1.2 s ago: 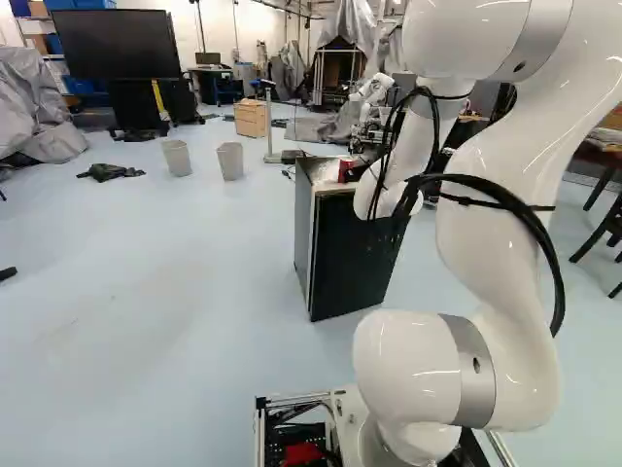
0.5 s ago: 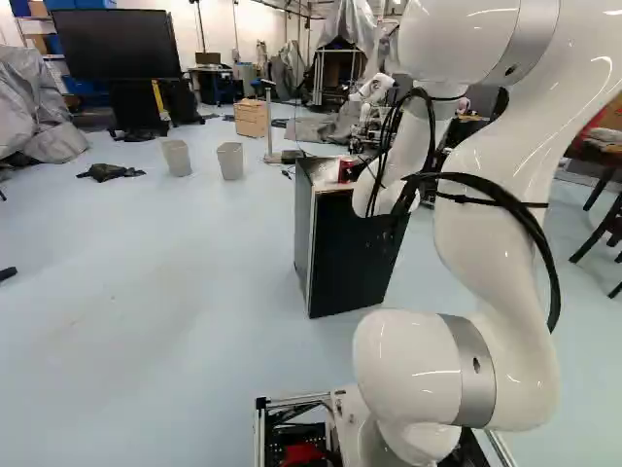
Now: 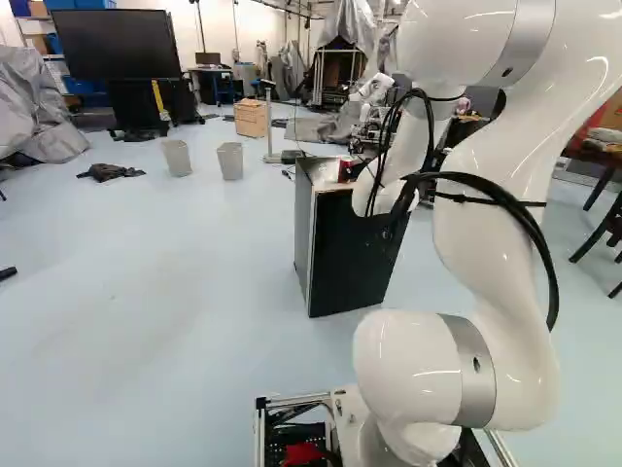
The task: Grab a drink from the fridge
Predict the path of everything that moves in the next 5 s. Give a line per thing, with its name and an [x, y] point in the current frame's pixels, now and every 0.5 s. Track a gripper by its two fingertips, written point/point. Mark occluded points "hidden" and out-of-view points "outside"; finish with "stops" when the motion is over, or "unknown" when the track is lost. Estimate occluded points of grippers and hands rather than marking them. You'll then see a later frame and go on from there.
robot's right gripper: [339, 209]/[369, 200] [340, 214]/[372, 205] [338, 212]/[372, 204] [339, 193]/[375, 190] [336, 182]/[372, 180] [330, 177]/[364, 175] [326, 172]/[359, 169] [325, 168]/[358, 166] [325, 166]/[357, 168] [334, 166]/[348, 167] [335, 159]/[348, 160]

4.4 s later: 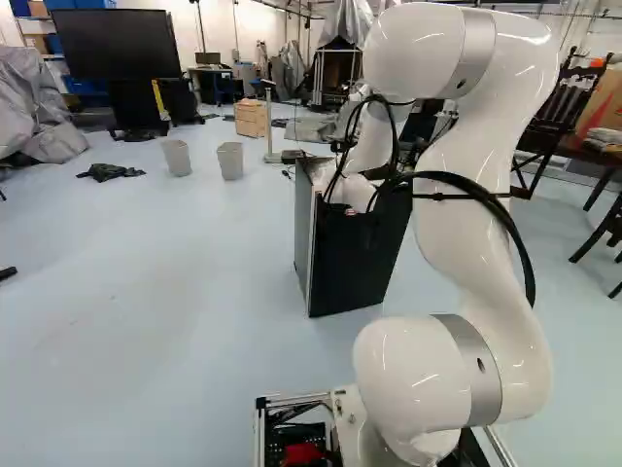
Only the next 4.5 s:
robot's right gripper: [331, 166]/[350, 167] [335, 161]/[347, 162] [336, 152]/[349, 153] [336, 151]/[349, 152] [335, 154]/[348, 154] [334, 160]/[348, 161] [333, 175]/[348, 175] [333, 191]/[348, 191] [333, 203]/[349, 203] [333, 208]/[349, 207]

